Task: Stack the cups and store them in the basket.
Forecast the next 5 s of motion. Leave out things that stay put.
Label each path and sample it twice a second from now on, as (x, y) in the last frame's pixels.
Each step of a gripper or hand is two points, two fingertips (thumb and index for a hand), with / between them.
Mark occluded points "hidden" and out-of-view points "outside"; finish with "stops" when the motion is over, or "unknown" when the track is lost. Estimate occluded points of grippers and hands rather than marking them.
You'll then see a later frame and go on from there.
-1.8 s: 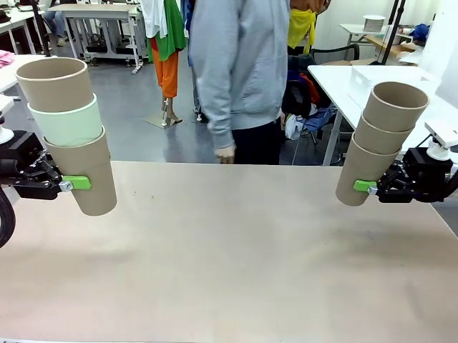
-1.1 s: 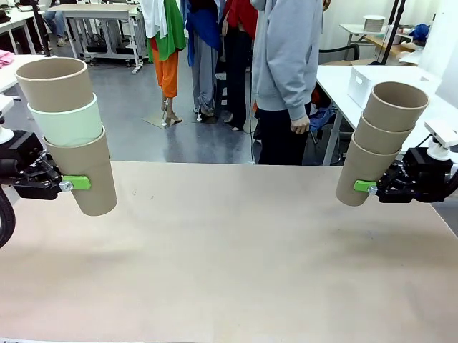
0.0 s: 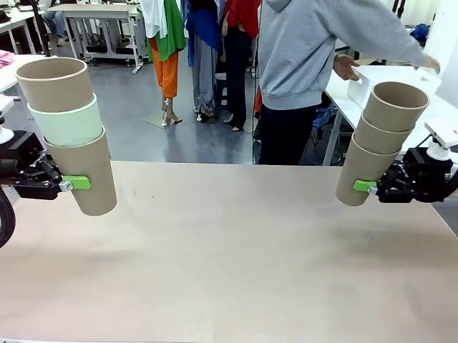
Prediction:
white plastic basket: (392, 90) (388, 78) (382, 70) (373, 69) (365, 68) (345, 88) (294, 114) (252, 135) (237, 172) (239, 200) (244, 200)
hand on the left: (432, 66)/(439, 72) (423, 58)/(428, 64) (411, 52)/(415, 60) (392, 53)/(396, 62) (374, 53)/(377, 65) (327, 73)/(333, 83) (237, 93)/(238, 104) (192, 104)/(188, 116) (169, 130)/(161, 145) (161, 152)/(151, 171) (162, 154)/(153, 173)
hand on the right: (359, 65)/(359, 79) outside outside outside (362, 41)/(374, 45) (365, 56)/(378, 59) (339, 80)/(349, 85) (309, 101)/(319, 112) (300, 127)/(317, 147) (306, 143)/(329, 171) (311, 141)/(332, 170)

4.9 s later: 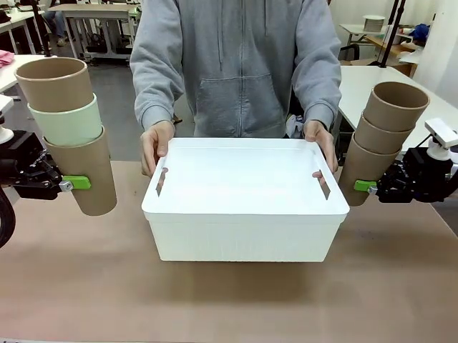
stack of three brown cups: (379, 141) (379, 141) (381, 138) (382, 135) (376, 118) (332, 107) (271, 141) (248, 182) (236, 201) (236, 209) (242, 212)
hand on the left: (162, 154)/(154, 174) (160, 154)/(152, 171) (163, 147)/(154, 165) (165, 141)/(157, 159) (167, 137)/(159, 156) (169, 138)/(161, 157) (170, 140)/(163, 158) stops
hand on the right: (311, 140)/(332, 170) (313, 143)/(331, 172) (314, 151)/(328, 180) (315, 159)/(326, 188) (316, 166)/(325, 194) (317, 168)/(325, 195) (317, 169)/(325, 195) (316, 171)/(324, 197) (316, 172)/(324, 197) (315, 174)/(322, 198) (318, 182)/(322, 197)
robot's right gripper: (345, 162)/(353, 183) (345, 162)/(353, 183) (345, 162)/(353, 183) (344, 162)/(353, 183) (353, 140)/(363, 163) (317, 136)/(320, 159) (278, 166)/(274, 191) (268, 194)/(264, 218) (254, 209)/(249, 232) (252, 210)/(246, 236) (259, 186)/(253, 211)

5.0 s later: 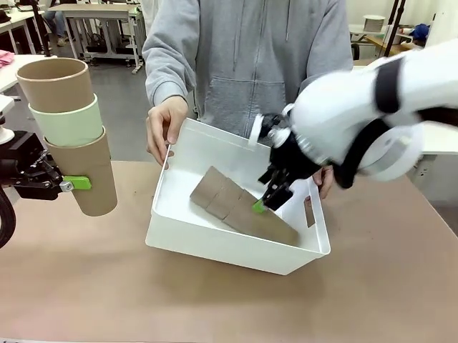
stack of three brown cups: (242, 212) (243, 230) (248, 226) (253, 222) (255, 216) (256, 214) (259, 213) (249, 215) (229, 220) (226, 221) (225, 222)
stack of brown and mint green cups: (73, 134) (73, 134) (73, 134) (73, 134) (73, 134) (73, 134) (73, 134) (73, 133) (93, 107) (147, 83) (209, 113)
white plastic basket: (236, 199) (236, 197) (237, 195) (239, 193) (245, 189) (247, 187) (249, 184) (250, 183) (248, 184) stops
hand on the left: (172, 142)/(164, 159) (169, 144)/(162, 160) (163, 145)/(157, 162) (159, 146)/(153, 162) (160, 142)/(154, 159) (160, 140)/(154, 157) (160, 151)/(155, 168) (160, 161)/(156, 177) (159, 164)/(155, 180) stops
hand on the right: (318, 182)/(322, 197) (315, 168)/(322, 195) (320, 162)/(326, 184) (326, 155)/(331, 172) (332, 143)/(339, 160) (333, 142)/(339, 159) (332, 127)/(338, 145) (329, 116)/(335, 135) (327, 116)/(333, 136) stops
robot's left gripper: (91, 182)/(109, 154) (91, 182)/(109, 155) (91, 182)/(109, 155) (91, 182)/(109, 155) (91, 182)/(109, 155) (91, 182)/(109, 155) (91, 182)/(109, 155) (91, 182)/(109, 155) (95, 156)/(111, 129) (176, 123)/(182, 97) (223, 161)/(223, 135)
robot's right gripper: (259, 186)/(253, 211) (305, 157)/(303, 179) (369, 139)/(378, 160) (386, 137)/(398, 159) stops

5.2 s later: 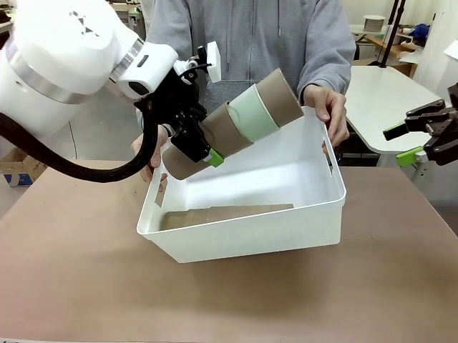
stack of three brown cups: (225, 222) (225, 222) (226, 223) (228, 224) (229, 225) (229, 229) (224, 218) (220, 210) (218, 205) (223, 175) (228, 143)
stack of brown and mint green cups: (234, 125) (242, 150) (246, 170) (245, 178) (240, 188) (236, 196) (231, 189) (228, 184) (226, 180) (229, 155) (230, 128)
white plastic basket: (245, 186) (245, 186) (245, 186) (248, 188) (248, 189) (246, 192) (246, 189) (245, 185) (244, 182) (246, 156) (245, 127)
hand on the left: (155, 165)/(152, 181) (156, 165)/(152, 181) (157, 165)/(153, 181) (159, 166)/(155, 182) (160, 167)/(156, 182) (161, 171)/(157, 186) (159, 151)/(153, 167) (157, 138)/(151, 154) (156, 133)/(151, 149) (166, 111)/(161, 124) (176, 89)/(173, 99)
hand on the right: (325, 119)/(330, 139) (325, 120)/(330, 139) (325, 120)/(330, 140) (326, 123)/(331, 142) (327, 125)/(332, 144) (324, 131)/(329, 149) (331, 135)/(337, 152) (333, 134)/(339, 151) (332, 132)/(338, 149) (323, 110)/(332, 127) (310, 87)/(319, 103)
robot's left gripper: (222, 163)/(221, 138) (228, 179)/(225, 156) (233, 199)/(230, 176) (240, 203)/(237, 177) (237, 193)/(235, 167) (205, 147)/(207, 124) (123, 100)/(136, 79) (52, 112)/(74, 88) (55, 115)/(76, 92) stops

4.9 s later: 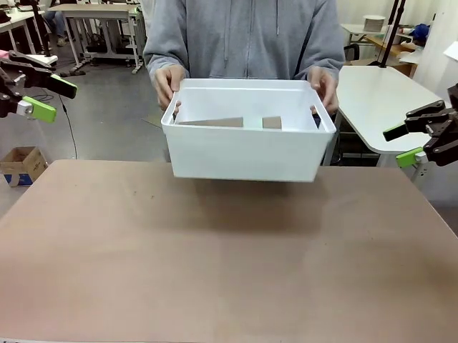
stack of three brown cups: (229, 145) (233, 135) (263, 120) (293, 109) hidden hidden hidden hidden hidden (402, 94) (402, 94)
stack of brown and mint green cups: (231, 131) (233, 119) (260, 108) (305, 92) (347, 74) (363, 67) (372, 68) (382, 81) (390, 93) stops
white plastic basket: (248, 130) (246, 117) (272, 107) (310, 91) (346, 71) (360, 63) (369, 65) (383, 77) (393, 90) stops
hand on the left: (175, 90)/(172, 100) (182, 86)/(181, 96) (215, 85)/(217, 96) (280, 80)/(282, 91) (342, 62)/(342, 72) (368, 57)/(368, 65) (384, 57)/(383, 65) (402, 70)/(401, 79) (415, 86)/(413, 93) (374, 103)/(370, 108) (324, 124)/(319, 129)
hand on the right: (316, 88)/(326, 105) (299, 80)/(307, 92) (306, 65)/(318, 72) (322, 49)/(336, 53) (335, 36)/(349, 37) (337, 33)/(350, 34) (339, 36)/(351, 38) outside outside outside outside

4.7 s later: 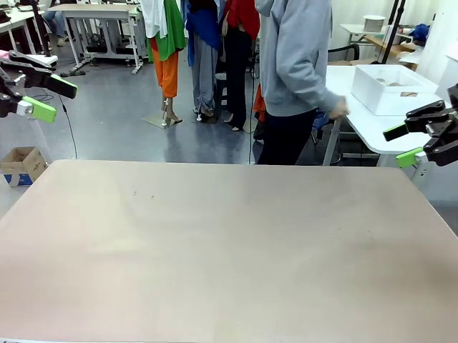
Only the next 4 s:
hand on the left: (348, 112)/(342, 116) (308, 132)/(304, 137) (293, 134)/(289, 139) (284, 139)/(279, 144) (289, 136)/(285, 141) (296, 135)/(292, 140) (299, 136)/(296, 141) (289, 138)/(285, 142) (277, 149)/(270, 152)

